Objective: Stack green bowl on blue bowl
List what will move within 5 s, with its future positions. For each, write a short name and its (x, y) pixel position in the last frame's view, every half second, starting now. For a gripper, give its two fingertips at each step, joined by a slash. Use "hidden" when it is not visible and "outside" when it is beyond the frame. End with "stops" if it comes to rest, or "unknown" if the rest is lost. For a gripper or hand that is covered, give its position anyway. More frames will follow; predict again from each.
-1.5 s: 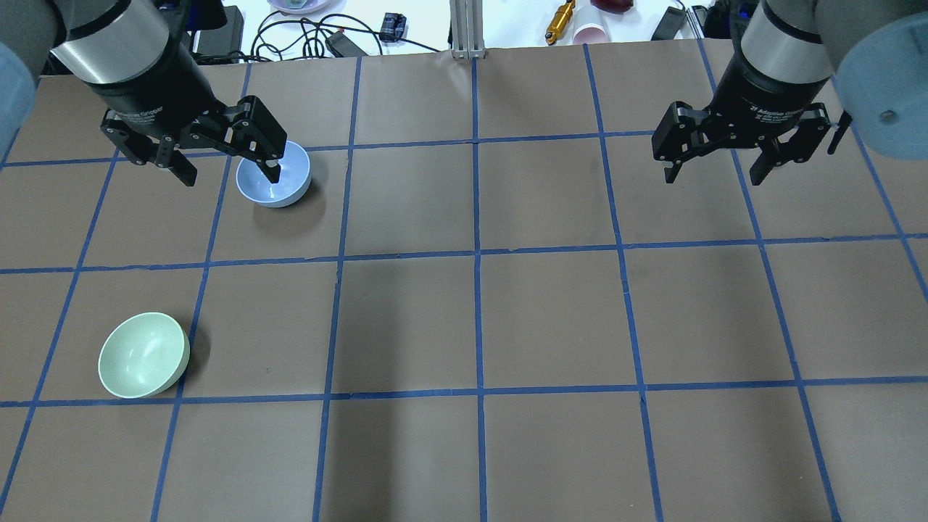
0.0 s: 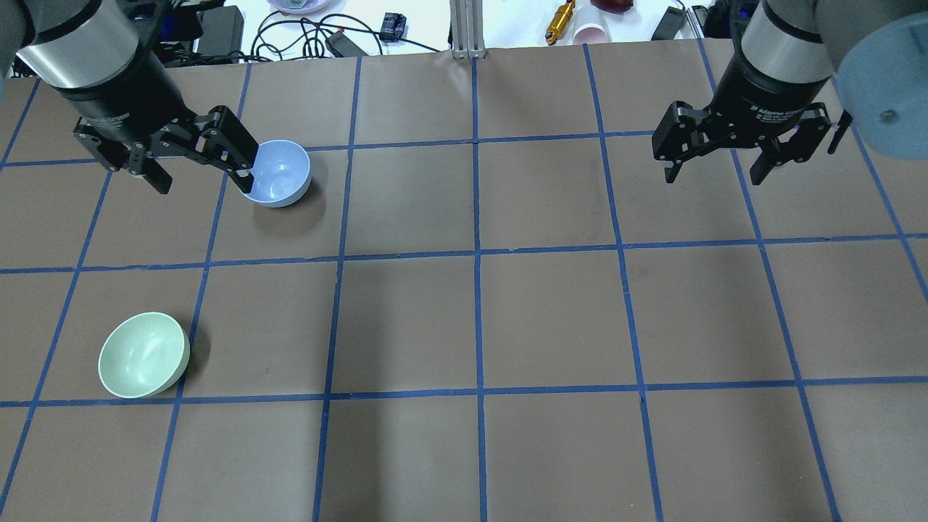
robot's left gripper: (172, 188)/(246, 187) (77, 229)/(141, 227) (42, 297)/(96, 292) (60, 345)/(112, 339) (78, 364)/(125, 359) (90, 365)/(134, 363) (95, 365)/(138, 364) (103, 367)/(142, 365) (114, 367)/(141, 367) (128, 366)/(133, 366) (126, 365)/(131, 365)

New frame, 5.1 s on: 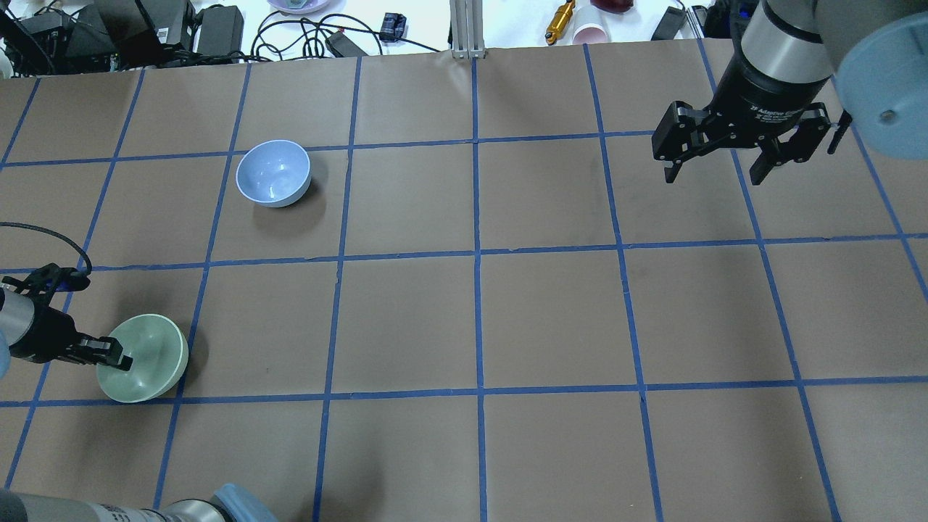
green bowl: (142, 358) (137, 325) (131, 291) (138, 251) (179, 193) (214, 157) (236, 141) (251, 141) (257, 142) (262, 150) (266, 162)
robot's left gripper: (126, 365)/(131, 365) (120, 357)/(125, 357) (104, 322)/(107, 322) (117, 261)/(120, 260) (164, 208)/(167, 207) (198, 173)/(201, 171) (219, 157)/(221, 156) (233, 160)/(235, 158) (238, 161)/(241, 160) (240, 164)/(243, 162) (225, 166)/(249, 154)

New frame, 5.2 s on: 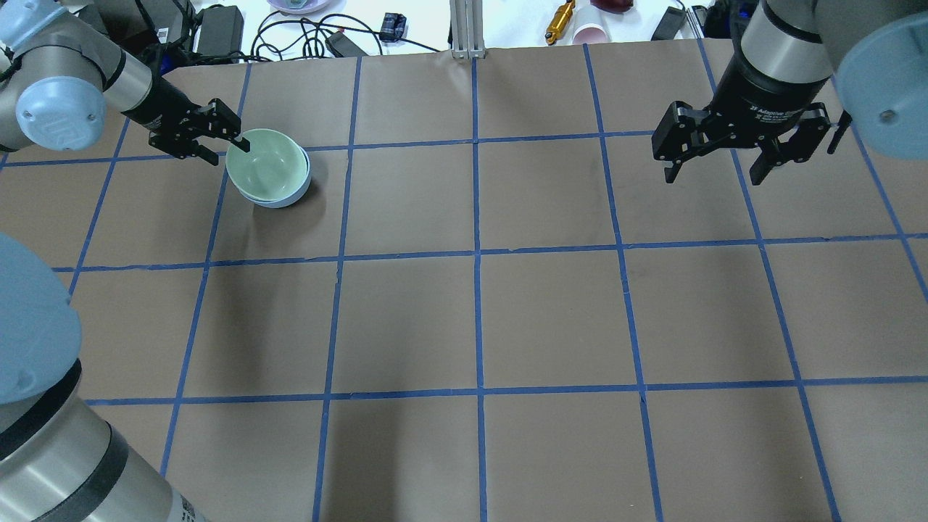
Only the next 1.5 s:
robot's left gripper: (220, 161)/(247, 149) (202, 141)/(244, 134) (208, 129)/(269, 125) (201, 148)/(276, 143)

